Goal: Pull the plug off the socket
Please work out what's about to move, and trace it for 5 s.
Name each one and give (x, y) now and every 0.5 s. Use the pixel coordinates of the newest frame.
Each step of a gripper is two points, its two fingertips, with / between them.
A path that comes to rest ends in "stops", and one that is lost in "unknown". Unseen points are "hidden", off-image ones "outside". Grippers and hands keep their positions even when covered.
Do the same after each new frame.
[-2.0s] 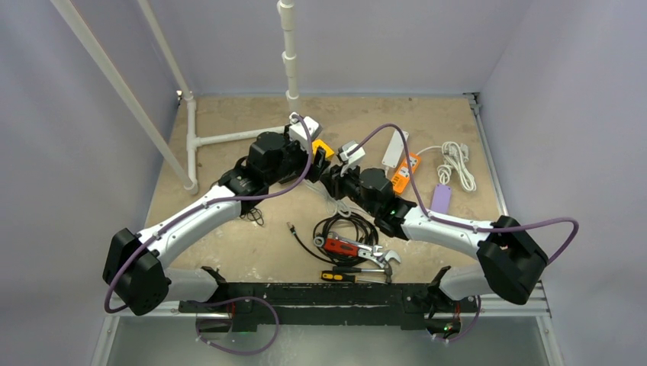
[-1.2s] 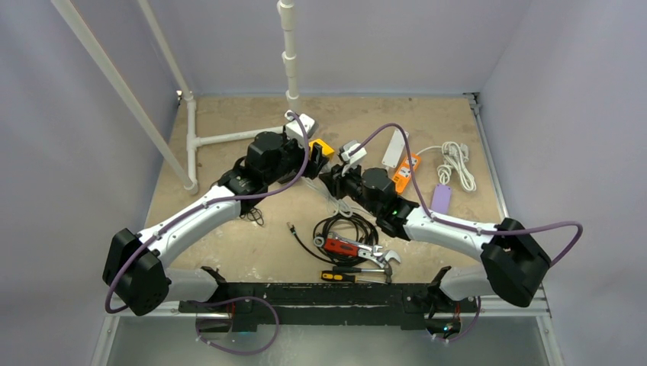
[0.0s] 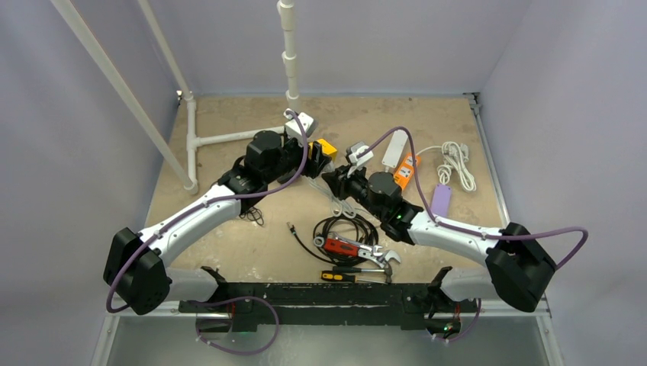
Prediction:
yellow cube socket: (325, 151) (322, 153) (322, 150) (321, 150) (320, 151) (322, 151) (320, 153) (321, 151) (321, 151) (320, 153) (306, 147)
robot's left gripper: (316, 147)/(331, 157) (313, 148)/(328, 158) (314, 146)/(328, 156) (311, 148)/(325, 156) (310, 148)/(324, 156) (312, 146)/(326, 155) (308, 150)/(322, 157) (309, 146)/(323, 154) (308, 147)/(323, 155) (307, 149)/(321, 157) (297, 141)/(312, 148)

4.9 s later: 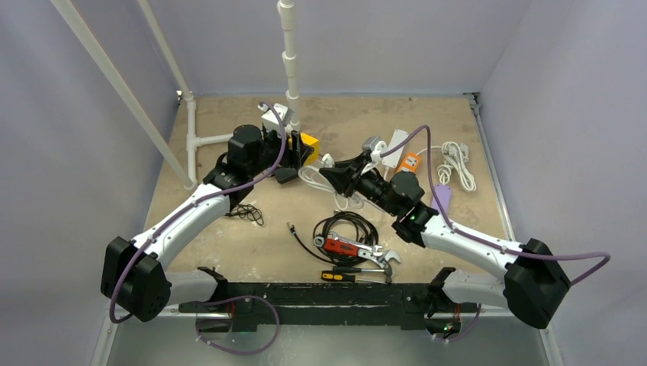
yellow cube socket: (307, 148) (299, 146) (294, 142) (305, 150) (316, 158) (340, 182) (362, 187) (371, 185) stops
white corded plug: (328, 160) (333, 155) hidden hidden hidden (422, 151) stops
robot's left gripper: (297, 141)/(313, 148) (288, 138)/(305, 144) (280, 134)/(298, 139) (286, 137)/(303, 142) (294, 142)/(310, 147) (331, 173)/(344, 180) (356, 177)/(368, 187) (369, 174)/(385, 189) (359, 157)/(382, 174) (266, 127)/(295, 126) (270, 150)/(296, 146)
robot's right gripper: (321, 168)/(325, 164) (329, 162)/(333, 159) (429, 128)/(434, 130) (435, 144)/(444, 148) (421, 125)/(445, 135) (417, 118)/(441, 121) (408, 128)/(432, 128) stops

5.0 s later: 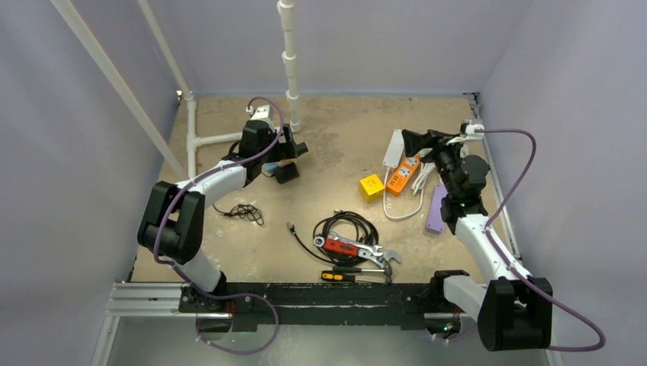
beige cube socket with adapters: (283, 160) (283, 160) (280, 158) (280, 158) (278, 156) (289, 160) (296, 162) (301, 162) stops
robot's left gripper: (270, 150)/(296, 147) (273, 157)/(294, 154) (271, 155)/(292, 150) (272, 151)/(295, 147) (271, 150)/(289, 146) (274, 150)/(290, 146) (291, 148)/(300, 148) (288, 147)/(309, 152) (296, 147)/(315, 159) (296, 147)/(315, 161) (296, 149)/(310, 159)
robot's right gripper: (405, 130)/(428, 130) (404, 131)/(426, 131) (403, 132)/(425, 132) (401, 133)/(423, 133) (400, 133)/(422, 134) (395, 135)/(416, 133) (359, 156)/(376, 150) stops

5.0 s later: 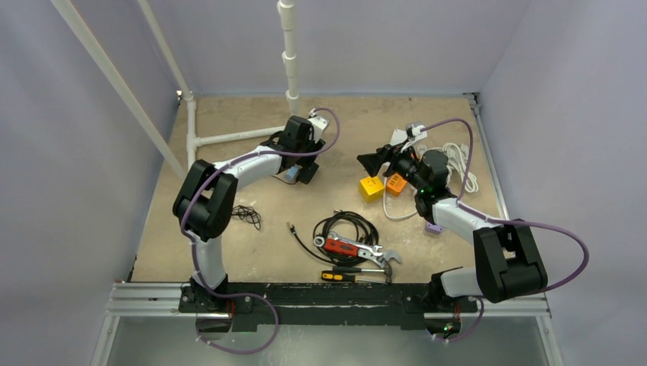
beige cube socket with adapters: (301, 162) (300, 165) (313, 194) (318, 200) (318, 201) (318, 201) (318, 201) (319, 201) stops
small black plug: hidden hidden (326, 174) (331, 182) (331, 184) (331, 183) (331, 183) (332, 183) stops
thin black cable bundle: (244, 214) (244, 215) (243, 225) (243, 227) (243, 227) (243, 227) (243, 227) (243, 227) (243, 227) hidden hidden
robot's left gripper: (296, 149)/(310, 159) (296, 150)/(310, 161) (313, 177)/(323, 194) (318, 185)/(327, 203) (320, 187)/(329, 204) (318, 186)/(328, 203) (318, 186)/(328, 203) (318, 185)/(328, 202) (319, 186)/(330, 203) (319, 184)/(330, 201) (324, 188)/(333, 206)
robot's right gripper: (359, 155)/(377, 149) (355, 159)/(370, 149) (348, 168)/(354, 156) (346, 175)/(352, 168) (339, 182)/(344, 180) (335, 183)/(341, 182) (333, 182)/(339, 182) (328, 184)/(333, 184) (330, 183)/(333, 184) (331, 181)/(335, 182) (336, 186)/(339, 188)

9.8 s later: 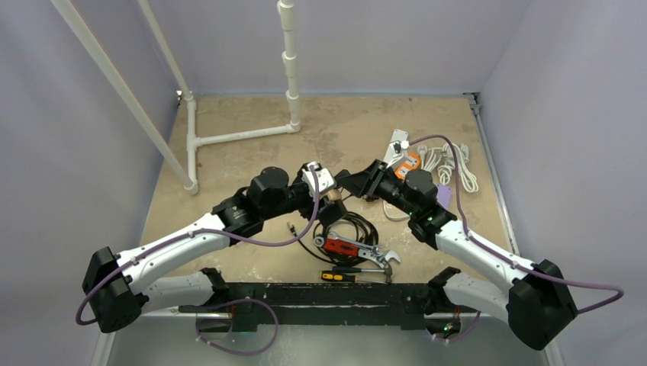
beige cube socket with adapters: (328, 199) (328, 199) (329, 198) (330, 197) (331, 197) (330, 197) (314, 205) (304, 192) (299, 185) (298, 185) (298, 177)
small black plug: (342, 179) (343, 179) (345, 179) (346, 178) (348, 177) (349, 175) (357, 161) (403, 137) (416, 140) (387, 165) (369, 174)
robot's left gripper: (325, 184)/(334, 202) (325, 180)/(335, 197) (325, 182)/(335, 200) (327, 181)/(336, 198) (322, 183)/(332, 200) (328, 181)/(338, 198) (312, 188)/(322, 204) (295, 175)/(309, 188) (292, 168)/(307, 180) (291, 169)/(306, 180) (283, 162)/(299, 172)
robot's right gripper: (339, 178)/(344, 179) (341, 178)/(347, 178) (341, 177)/(347, 178) (344, 177)/(350, 177) (338, 180)/(345, 180) (346, 176)/(352, 176) (353, 162)/(360, 162) (399, 121)/(409, 123) (409, 148)/(418, 152) (392, 162)/(407, 171) (391, 149)/(410, 154)

